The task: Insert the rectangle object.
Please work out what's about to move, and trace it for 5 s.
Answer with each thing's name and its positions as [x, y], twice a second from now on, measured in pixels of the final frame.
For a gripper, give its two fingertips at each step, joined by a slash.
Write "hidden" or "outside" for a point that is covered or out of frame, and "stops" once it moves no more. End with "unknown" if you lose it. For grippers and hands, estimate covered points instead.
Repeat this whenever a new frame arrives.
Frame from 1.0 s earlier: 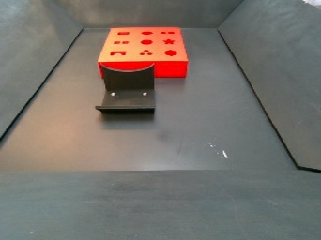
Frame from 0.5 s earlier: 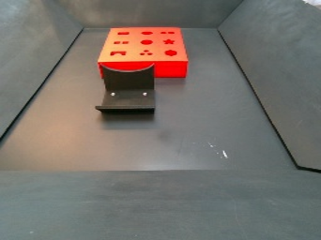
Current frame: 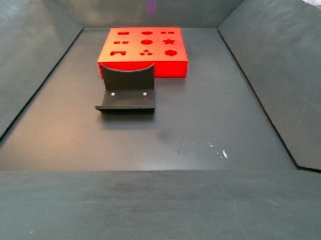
purple rectangular peg: [151, 2] [147, 3] [144, 5] [140, 6] [140, 10] [135, 13] [128, 13] [125, 13] [122, 13] stops
robot gripper: outside outside outside outside outside [136, 4]/[134, 2] [129, 5]/[128, 2] [125, 6]/[125, 3] [121, 6]/[122, 3] [119, 8]/[120, 5] [120, 11]/[122, 8]

